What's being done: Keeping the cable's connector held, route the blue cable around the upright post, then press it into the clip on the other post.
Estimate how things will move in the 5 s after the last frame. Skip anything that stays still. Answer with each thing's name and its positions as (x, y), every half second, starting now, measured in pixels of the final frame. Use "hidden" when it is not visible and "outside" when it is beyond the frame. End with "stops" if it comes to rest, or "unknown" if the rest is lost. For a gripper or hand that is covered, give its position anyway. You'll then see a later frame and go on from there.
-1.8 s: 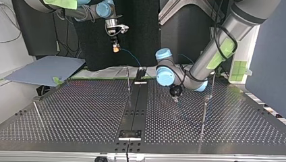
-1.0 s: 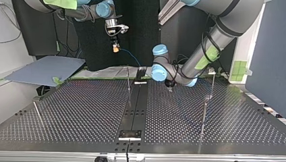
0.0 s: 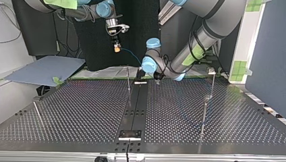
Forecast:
robot's left gripper: (159, 80) (154, 75) (150, 69) (143, 64) (140, 62) (139, 59) (136, 60) (140, 61) (140, 62) (140, 62) (138, 67)

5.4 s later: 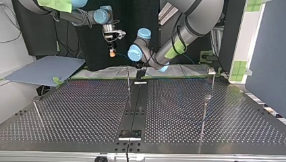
blue cable: (179, 87) (179, 87) (178, 88) (177, 88) (176, 88) (174, 89) stops
robot's left gripper: (137, 69) (135, 71) (135, 69) (135, 71) (138, 73) (137, 75) (136, 75) (137, 75) (136, 77) (139, 81) (139, 82)
robot's right gripper: (113, 53) (113, 58) (113, 64) (110, 66) (107, 68) (103, 70) (102, 72) (102, 73) (101, 76) (98, 77) (97, 78)

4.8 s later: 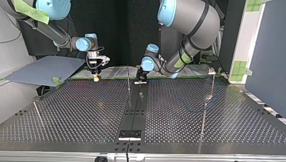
robot's left gripper: (139, 82) (136, 81) (138, 79) (137, 77) (134, 73) (132, 71) (131, 68) (130, 67) (129, 66) (130, 67) (133, 66)

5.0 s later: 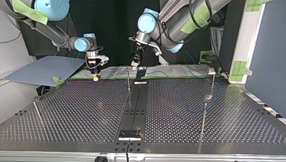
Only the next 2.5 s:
robot's left gripper: (133, 66) (140, 60) (147, 53) (154, 44) stops

